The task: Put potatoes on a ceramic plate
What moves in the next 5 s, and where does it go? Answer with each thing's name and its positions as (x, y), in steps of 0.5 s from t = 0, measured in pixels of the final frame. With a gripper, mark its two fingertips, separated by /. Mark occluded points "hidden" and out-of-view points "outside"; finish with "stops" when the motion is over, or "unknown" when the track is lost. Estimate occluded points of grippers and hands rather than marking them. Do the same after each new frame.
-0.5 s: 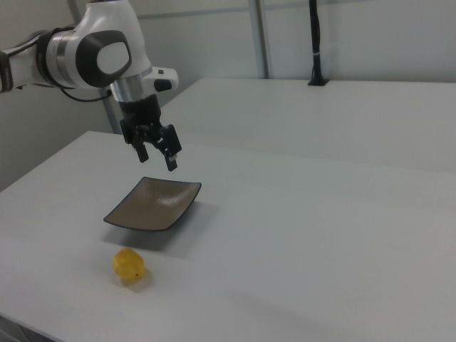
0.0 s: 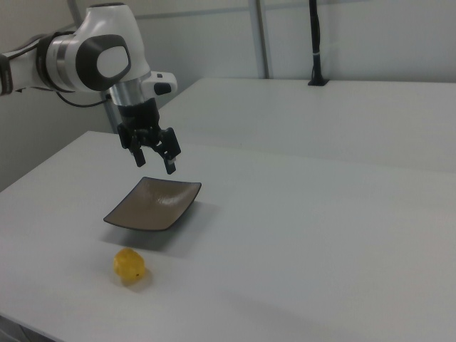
gripper: (171, 172)/(143, 166) (170, 172)/(142, 166) (174, 182)/(139, 183) (163, 196)/(125, 206) (146, 219)/(108, 227) (144, 240)/(108, 250) (143, 247)/(107, 256) (141, 252)/(103, 259) (148, 258)/(112, 268) (149, 255)/(114, 266) (145, 258)/(112, 268)

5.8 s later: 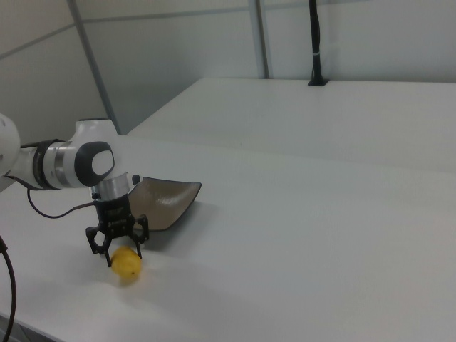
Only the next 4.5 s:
yellow potato: (126, 263) (132, 234) (138, 205) (144, 194) (151, 197) (158, 199) (157, 204) stops
gripper: (139, 258)/(112, 266) (131, 226)/(105, 231) (145, 196)/(122, 195) (155, 195)/(137, 188) (158, 196)/(134, 187) (152, 200)/(127, 190) (149, 191)/(124, 185) (170, 184)/(144, 179) (189, 179)/(161, 172) (189, 178)/(161, 171)

